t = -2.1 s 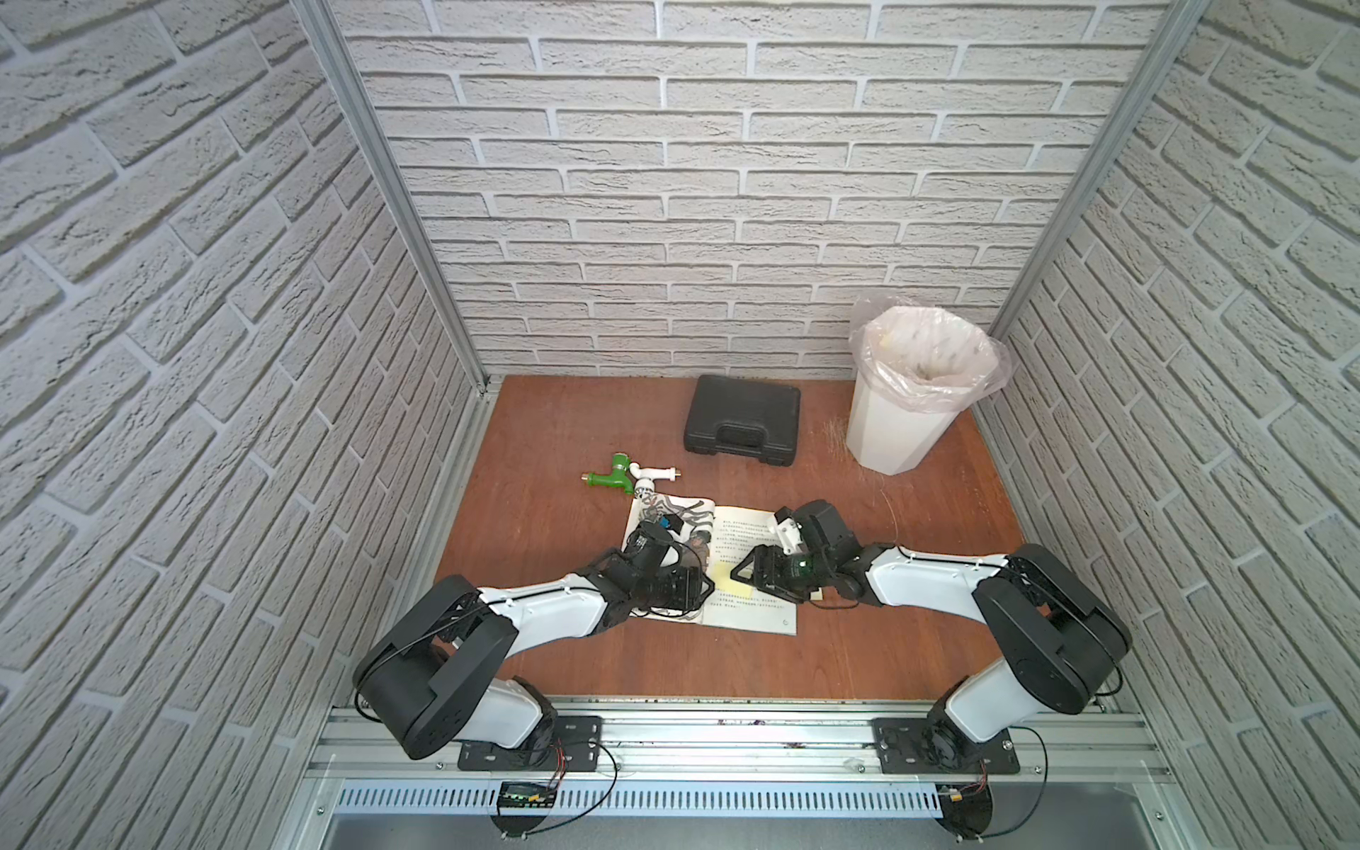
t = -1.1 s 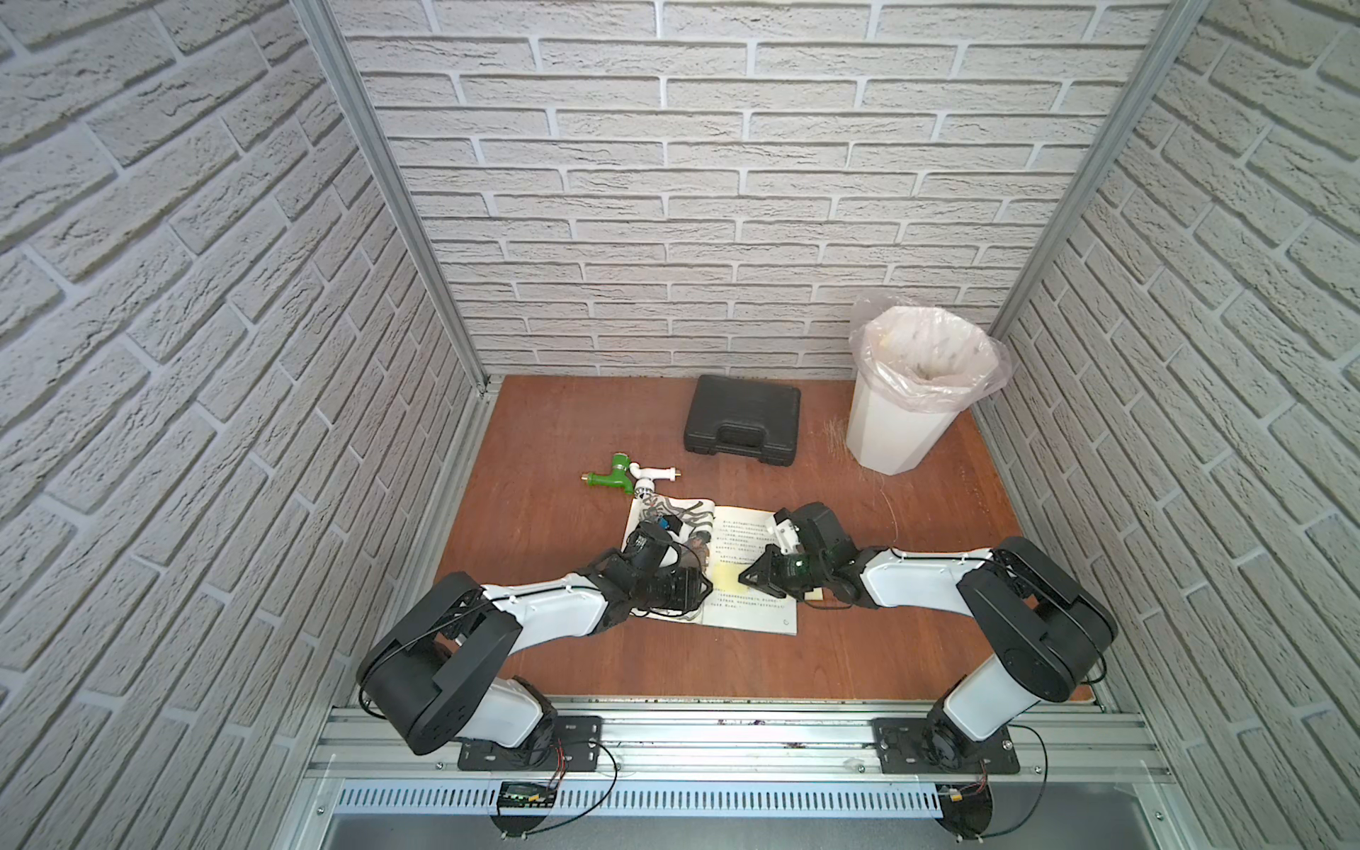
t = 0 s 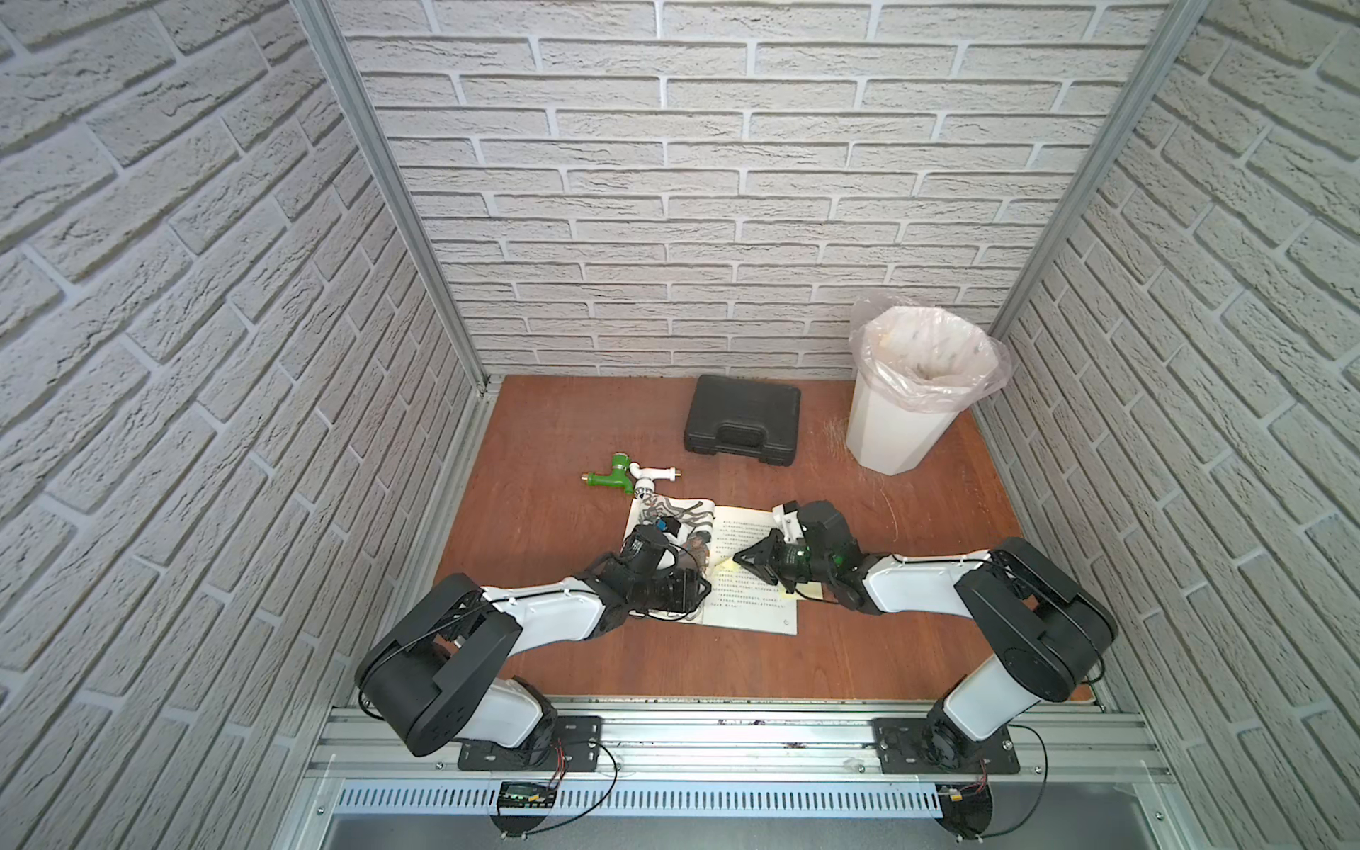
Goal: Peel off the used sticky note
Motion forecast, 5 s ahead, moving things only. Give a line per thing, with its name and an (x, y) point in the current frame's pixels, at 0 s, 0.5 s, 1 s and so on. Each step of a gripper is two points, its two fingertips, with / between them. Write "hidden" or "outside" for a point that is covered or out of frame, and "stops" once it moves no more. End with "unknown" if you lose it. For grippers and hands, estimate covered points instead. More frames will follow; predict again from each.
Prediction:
yellow sticky note: (727, 559) (752, 510) (814, 455) (877, 401) (927, 357) hidden hidden hidden hidden hidden hidden
robot's left gripper: (687, 588)/(709, 590) (687, 588)/(710, 589) (688, 588)/(711, 590) (688, 588)/(711, 590) (688, 588)/(712, 589) (690, 588)/(714, 590) (709, 575)/(734, 579) (726, 581)/(750, 587) (733, 589)/(758, 594) stops
robot's right gripper: (735, 557)/(736, 558) (759, 510)/(760, 511) (832, 412)/(833, 413) (917, 354)/(919, 356) (931, 336)/(942, 351) (938, 347)/(957, 369) (891, 428)/(912, 447) (834, 539)/(857, 554) (813, 588)/(835, 601) (801, 587)/(816, 598) (800, 591)/(804, 595)

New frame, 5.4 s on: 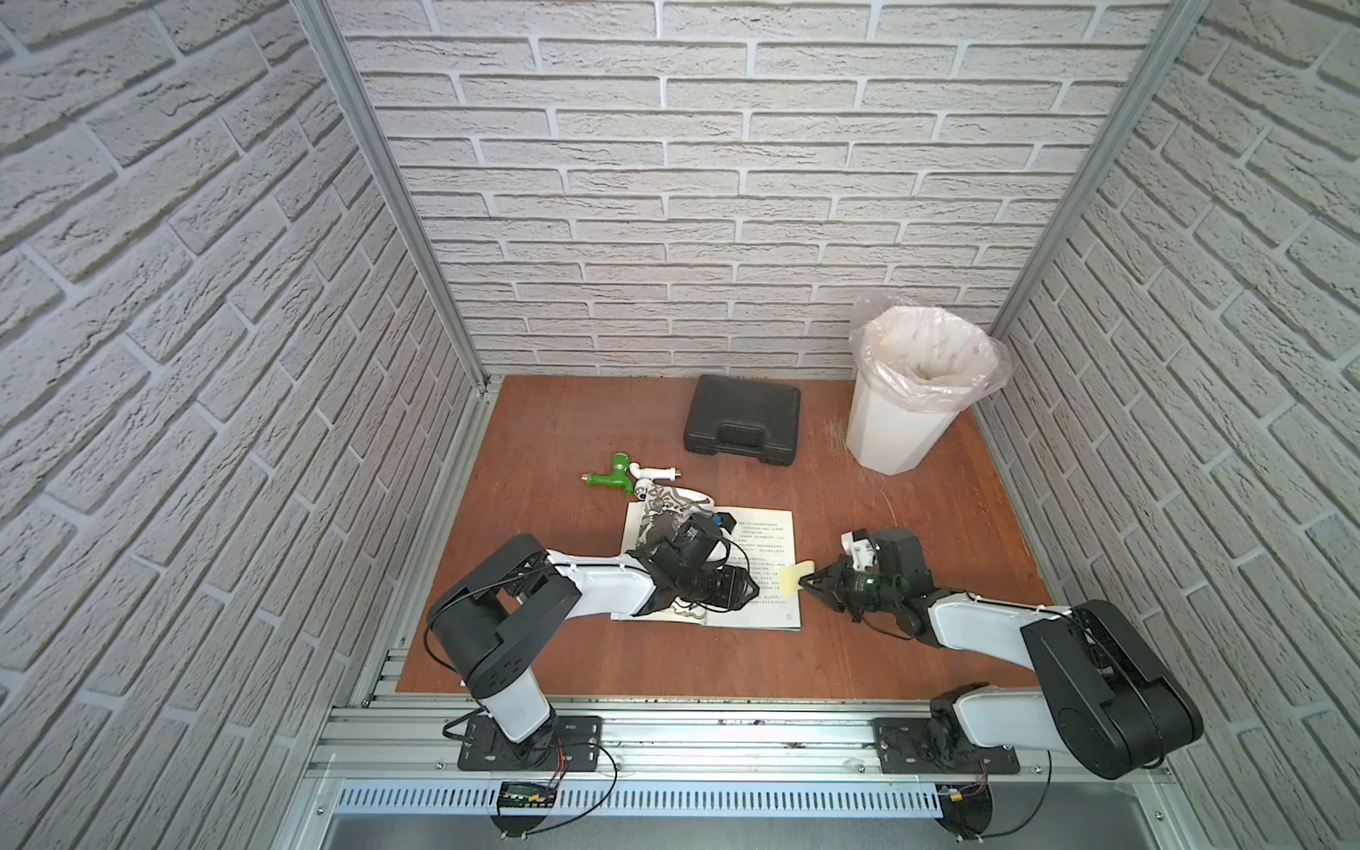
yellow sticky note: (797, 578) (795, 569) (801, 559) (813, 518) (835, 475) (871, 430) (908, 386) (912, 372) stops
robot's left gripper: (736, 589)/(758, 594) (736, 589)/(758, 594) (736, 589)/(758, 594) (736, 589)/(758, 594) (732, 589)/(756, 594) (723, 574)/(748, 578) (706, 574)/(731, 576) (682, 570)/(708, 571) (653, 566)/(680, 564) (633, 567)/(662, 562) (607, 569)/(636, 559)
robot's right gripper: (799, 583)/(800, 584) (798, 575)/(799, 577) (805, 565)/(806, 567) (814, 553)/(815, 555) (842, 458)/(843, 459) (920, 362)/(921, 364) (940, 337)/(945, 343) (933, 338)/(953, 362) (891, 375)/(912, 397) (777, 486)/(802, 496) (723, 533)/(750, 537)

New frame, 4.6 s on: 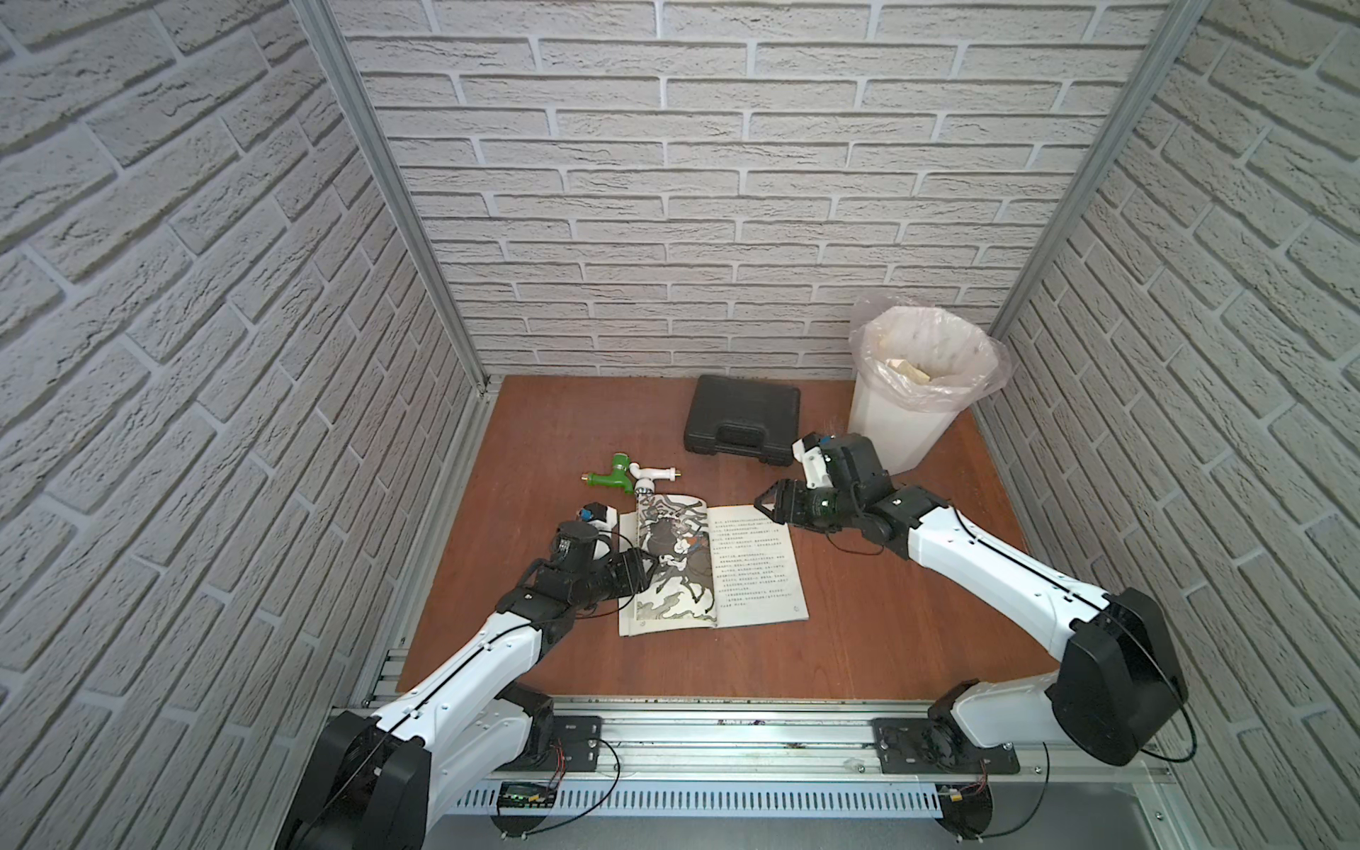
illustrated book: (712, 565) (712, 565) (712, 564) (714, 560) (734, 556) (745, 557) stops
robot's left gripper: (629, 567)/(657, 560) (602, 575)/(632, 563) (617, 581)/(644, 567) (635, 563)/(659, 554) (677, 540)/(702, 539) (727, 546)/(755, 546) (742, 549)/(779, 551) (750, 553)/(789, 559) (764, 563)/(805, 573) (774, 566)/(815, 576) (751, 540)/(794, 551)
robot's right gripper: (756, 503)/(782, 510) (720, 533)/(747, 537) (720, 537)/(746, 541) (720, 538)/(745, 544) (746, 525)/(772, 532) (798, 524)/(824, 535) (814, 534)/(841, 546) (818, 531)/(845, 544) (823, 528)/(849, 541) (827, 527)/(855, 540) (851, 507)/(884, 513)

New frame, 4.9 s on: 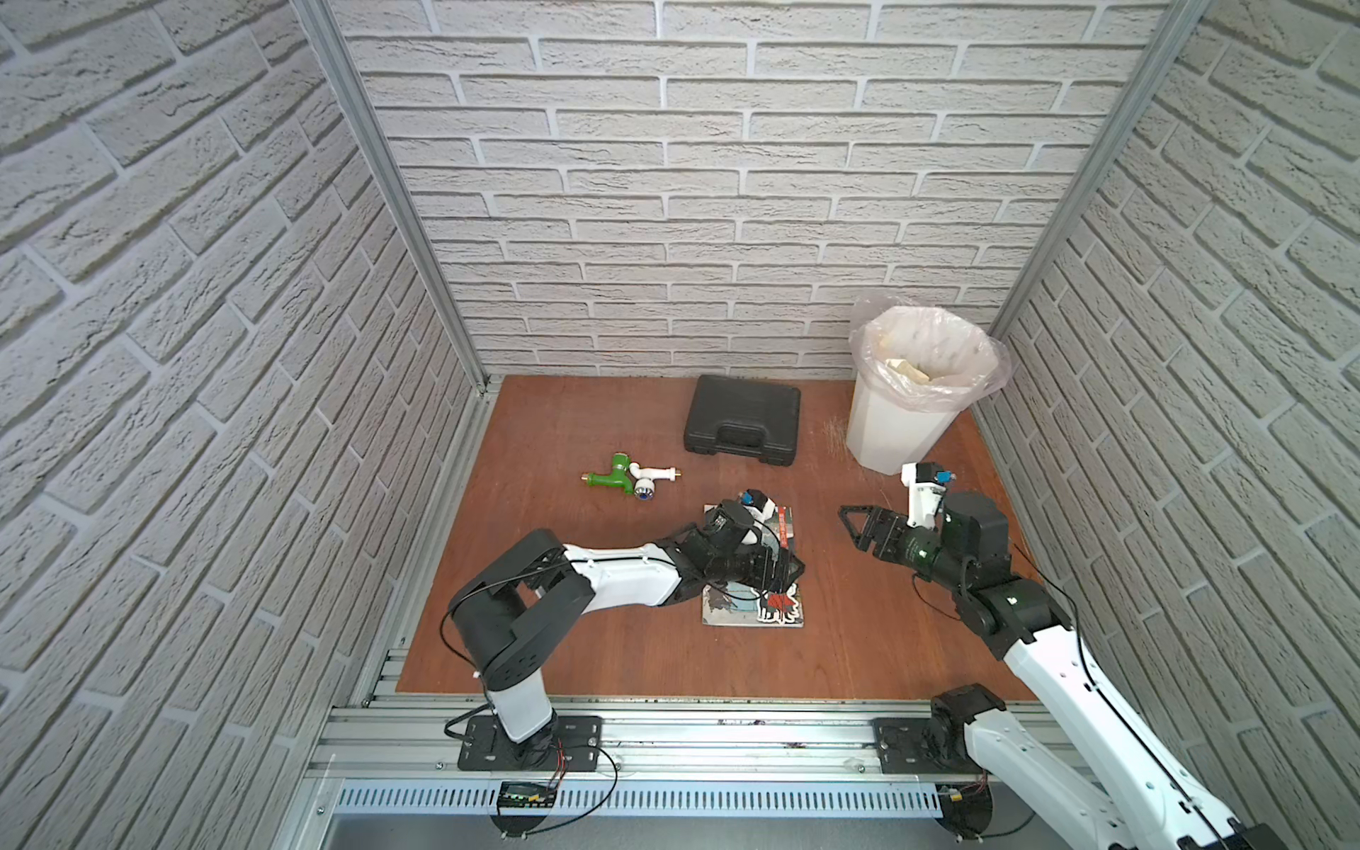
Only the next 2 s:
robot's left gripper: (761, 557)/(802, 568) (685, 513)/(732, 522) (556, 510)/(613, 508) (508, 515)/(563, 510) (529, 501)/(581, 503)
robot's right gripper: (841, 510)/(872, 519) (873, 506)/(922, 511) (874, 502)/(930, 504) (864, 499)/(918, 499) (869, 484)/(923, 485)

